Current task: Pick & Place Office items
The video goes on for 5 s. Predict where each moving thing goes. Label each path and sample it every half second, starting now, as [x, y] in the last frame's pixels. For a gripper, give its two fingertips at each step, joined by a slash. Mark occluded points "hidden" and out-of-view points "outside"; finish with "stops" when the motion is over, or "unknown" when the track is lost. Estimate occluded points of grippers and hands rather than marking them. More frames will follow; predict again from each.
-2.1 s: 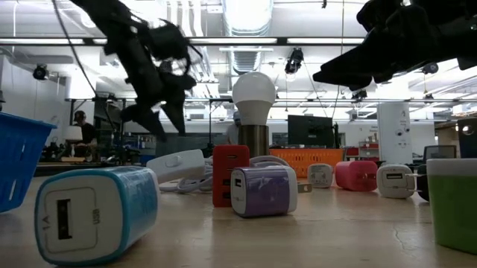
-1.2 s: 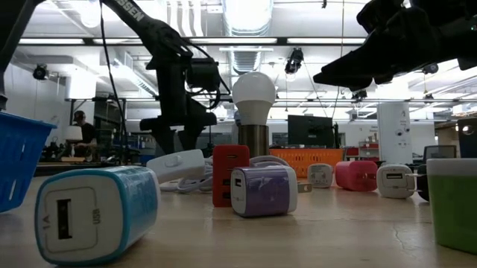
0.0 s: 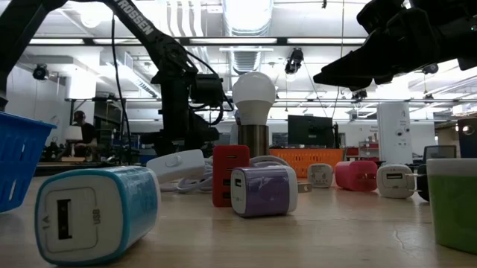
white charger block: hidden hidden hidden [178, 117] [145, 90] [124, 92] [51, 58] [4, 43] [1, 65] hidden hidden
robot's left gripper: [172, 178]/[185, 179] [175, 178]/[181, 179] [187, 159]/[191, 159] [184, 118]/[185, 115] [153, 92]/[150, 87] [134, 91]/[126, 87] [69, 58]/[43, 49] [9, 44]/outside outside outside outside
robot's right gripper: [320, 75]/[313, 82] [320, 75]/[313, 82] [320, 75]/[313, 81] [320, 72]/[312, 77] [318, 64]/[310, 70] [317, 60]/[310, 67] [316, 60]/[310, 67] [316, 60]/[310, 67] [316, 63]/[310, 70] [316, 66]/[310, 73] [317, 67]/[311, 74]

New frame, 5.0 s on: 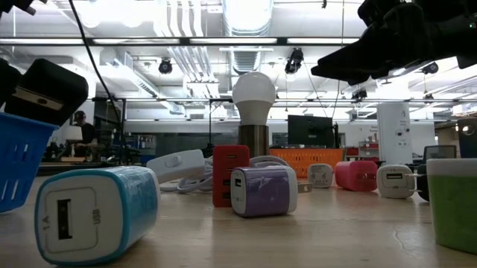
robot's left gripper: outside outside [36, 47]/outside [138, 95]/[146, 71] [113, 132]/[132, 112] [90, 152]/[116, 144] [108, 155]/[130, 152] [102, 159]/[125, 156] [98, 164]/[126, 163] [86, 177]/[115, 178] [87, 187]/[117, 187]
robot's right gripper: [317, 67]/[311, 74] [317, 68]/[311, 75] [317, 70]/[311, 77] [317, 69]/[312, 78] [319, 76]/[314, 85] [320, 79]/[315, 88] [323, 81]/[316, 89] [324, 80]/[317, 89] stops

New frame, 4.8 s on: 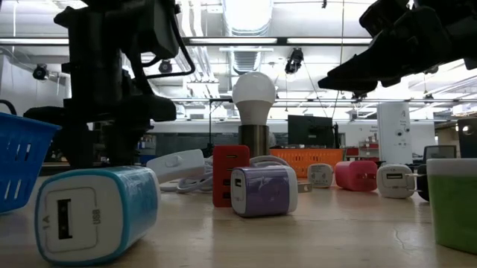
white charger block: hidden hidden hidden [113, 165] [90, 97] hidden hidden hidden hidden hidden [24, 140]
blue plastic basket: [16, 162] [16, 162] [16, 162] [16, 162] [16, 162] [16, 162] [16, 162] [18, 161] [24, 161] [41, 153] [61, 148]
robot's left gripper: [89, 182]/[118, 182] [87, 189]/[109, 190] [94, 188]/[102, 191] [127, 160]/[129, 161] [124, 101]/[113, 97] [44, 63]/[9, 48] outside outside outside outside [66, 63]/outside
robot's right gripper: [327, 79]/[318, 87] [327, 79]/[318, 87] [327, 78]/[318, 87] [326, 77]/[318, 85] [324, 71]/[316, 79] [323, 68]/[315, 76] [320, 65]/[314, 74] [320, 66]/[314, 75] [321, 69]/[315, 77] [323, 73]/[316, 82] [326, 85]/[320, 92]

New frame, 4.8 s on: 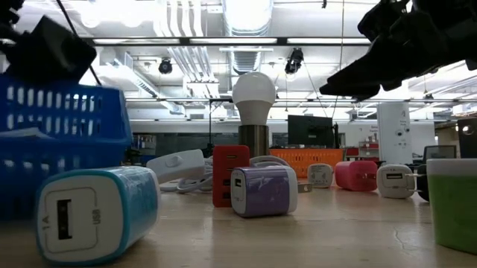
blue plastic basket: [54, 147] [73, 149] [92, 151] [96, 153] [97, 154] stops
light bulb lamp with metal base: [253, 130] [255, 130] [257, 130] [252, 129] [246, 127] [234, 126] [203, 127] [171, 128] [159, 128] stops
white lamp cord with switch: [207, 171] [209, 171] [211, 171] [208, 171] [204, 170] [192, 170] [146, 170] [100, 171] [82, 171] stops
red multi-port USB charger: [231, 176] [231, 176] [231, 176] [232, 176] [232, 176] [230, 176] [216, 176] [202, 176] [197, 176] stops
robot's left gripper: [57, 68]/outside [76, 110]/[12, 93] [104, 127]/[73, 128] [117, 123]/[109, 119] [127, 111]/[126, 108] [116, 122]/[124, 117] [111, 117]/[123, 111] [109, 116]/[124, 109] [120, 106]/[135, 101] [115, 123]/[130, 117] [112, 126]/[128, 120]
robot's right gripper: [327, 85]/[320, 93] [326, 84]/[319, 92] [326, 83]/[320, 93] [321, 94]/[316, 103] [305, 97]/[300, 107] [227, 60]/[228, 68] [199, 52]/[199, 52] [218, 95]/[218, 95] [215, 91]/[215, 91] [193, 112]/[193, 112] [155, 106]/[155, 106]

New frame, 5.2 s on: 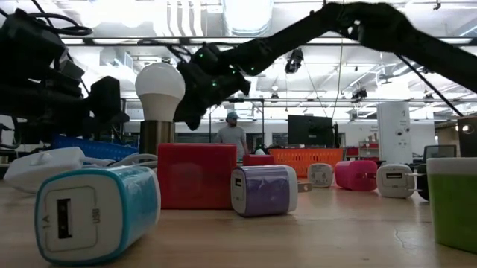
blue plastic basket: [97, 157] [97, 157] [106, 158] [116, 158] hidden hidden hidden hidden hidden hidden hidden
robot's left gripper: [113, 126]/[129, 119] [113, 125]/[129, 118] [117, 122]/[133, 116] [127, 137]/[142, 132] [172, 138]/[186, 134] [171, 136]/[185, 133] [177, 120]/[191, 117] [162, 98]/[172, 95] [153, 94]/[157, 92] [156, 90]/[158, 87] [156, 90]/[158, 87]
robot's right gripper: [156, 117]/[156, 117] [150, 129]/[150, 129] [152, 131]/[152, 131] [185, 89]/[185, 89] [200, 107]/[200, 107] [196, 132]/[196, 132] [193, 138]/[193, 138] [198, 127]/[198, 127] [246, 108]/[246, 108] [280, 124]/[277, 124] [278, 139]/[267, 138]

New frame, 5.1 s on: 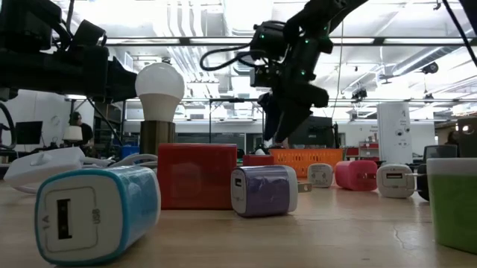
red charger block: [258, 167] [258, 167] [260, 167] [261, 167] [262, 167] [256, 157] [270, 129] [281, 130] [290, 140] [299, 149] hidden
robot's right gripper: [277, 141]/[266, 140] [266, 147]/[256, 148] [269, 158]/[257, 159] [264, 158]/[254, 158] [265, 167]/[258, 167] [259, 162]/[255, 162] [267, 125]/[265, 124] [293, 141]/[291, 141] [305, 154]/[303, 153] [303, 152]/[300, 151] [301, 135]/[298, 135]

